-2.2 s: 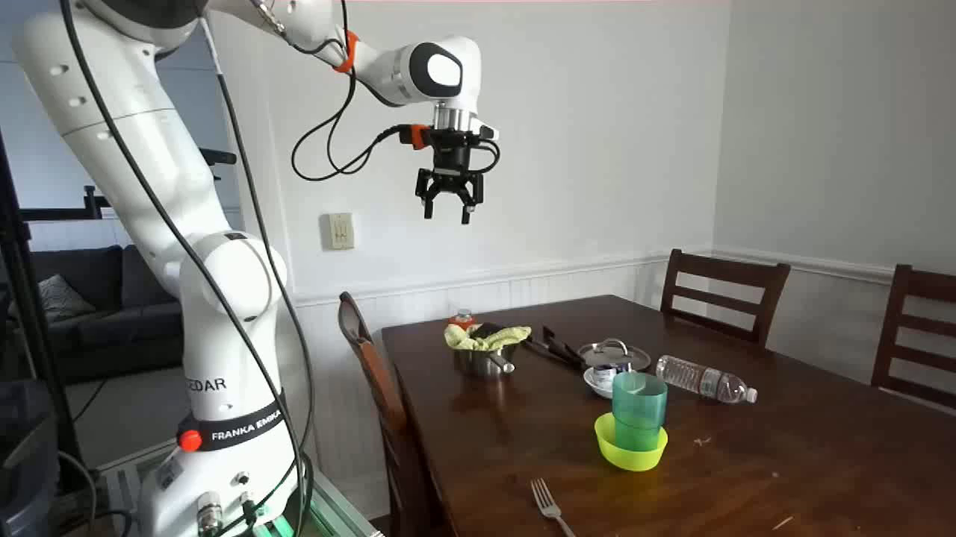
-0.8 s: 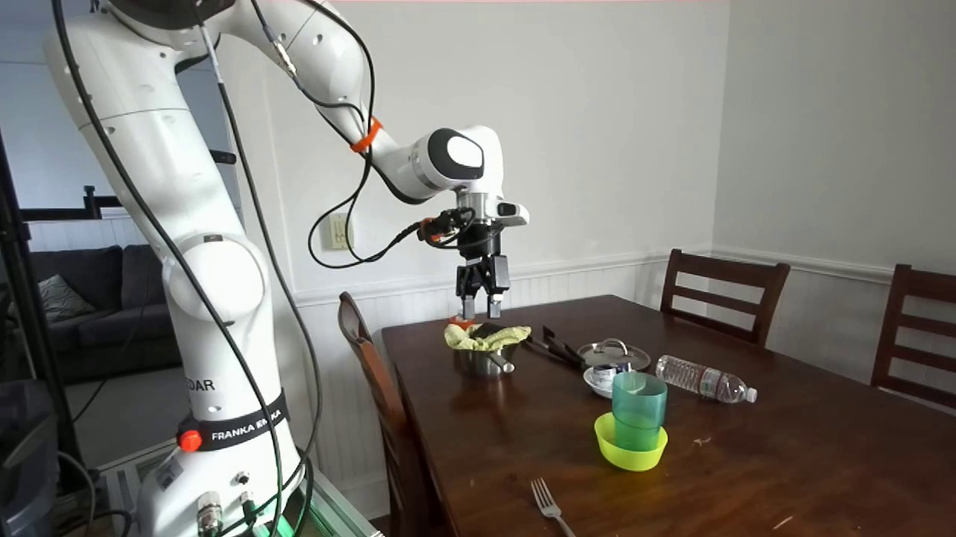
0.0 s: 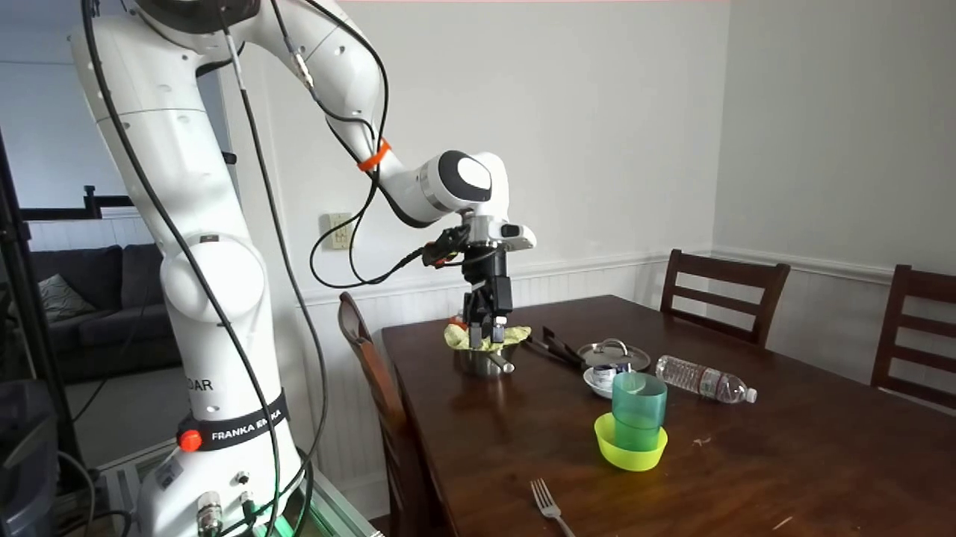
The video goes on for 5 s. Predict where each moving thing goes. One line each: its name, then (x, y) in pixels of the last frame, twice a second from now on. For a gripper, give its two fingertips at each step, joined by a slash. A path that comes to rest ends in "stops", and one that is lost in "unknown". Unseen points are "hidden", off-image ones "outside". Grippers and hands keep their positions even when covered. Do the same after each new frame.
gripper: (499, 341)/(478, 346) (508, 398)/(487, 402) (510, 425)/(489, 425) (516, 430)/(493, 430) (536, 456)/(509, 455) (545, 481)/(517, 477) (553, 486)/(523, 485) (560, 489)/(528, 490) (564, 491)/(533, 494) (567, 496)/(537, 498) (562, 504)/(544, 505)

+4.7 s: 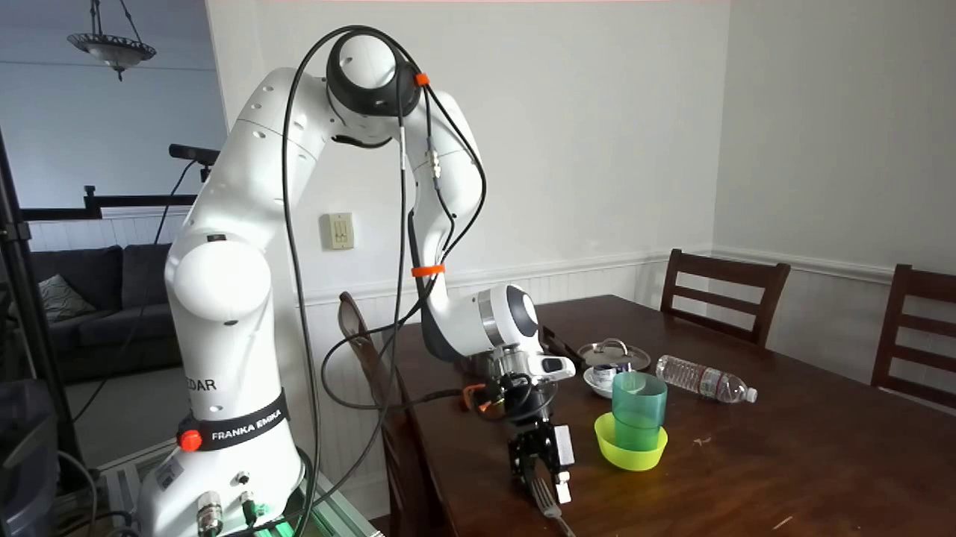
silver fork: (560, 521) (568, 530) (574, 533) (586, 530) (595, 515) (599, 492) (606, 470) (613, 448) (620, 430) (627, 411) (628, 376)
gripper: (565, 499)/(540, 501) (561, 505)/(545, 506) (556, 507)/(554, 507) (562, 502)/(560, 502) (574, 453)/(572, 454) (573, 437)/(572, 438) (577, 418)/(576, 419) (580, 392)/(578, 393) (589, 358)/(587, 360) (587, 358)/(585, 359) (588, 331)/(586, 333)

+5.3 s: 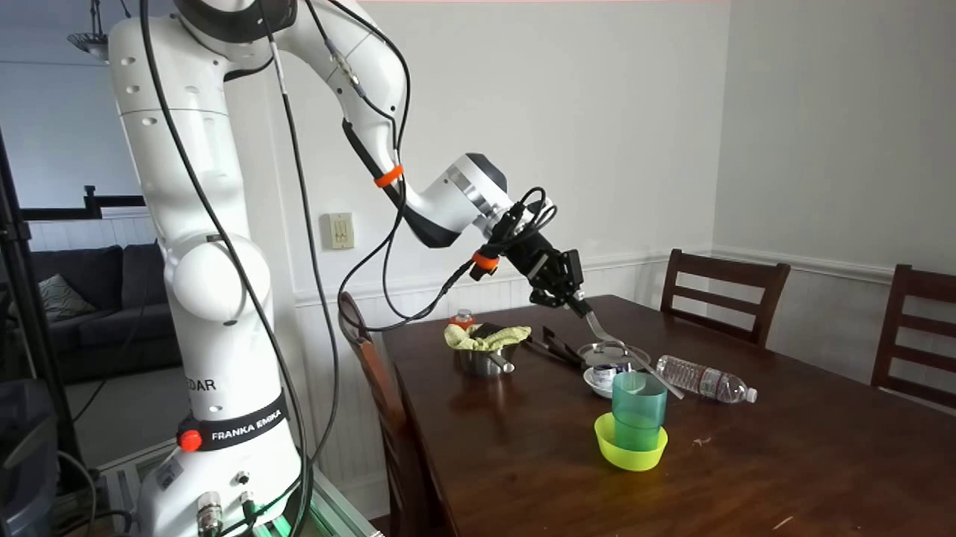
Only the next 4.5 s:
silver fork: (629, 352) (626, 337) (623, 338) (618, 342) (613, 349) (611, 359) (615, 370) (625, 384) (635, 398) (641, 406)
gripper: (589, 312)/(588, 314) (590, 299)/(589, 301) (585, 299)/(583, 301) (583, 298)/(581, 299) (585, 307)/(583, 308) (588, 320)/(586, 321) (589, 322)/(587, 322) (584, 335)/(581, 336) (597, 340)/(594, 340) (624, 336)/(599, 336)

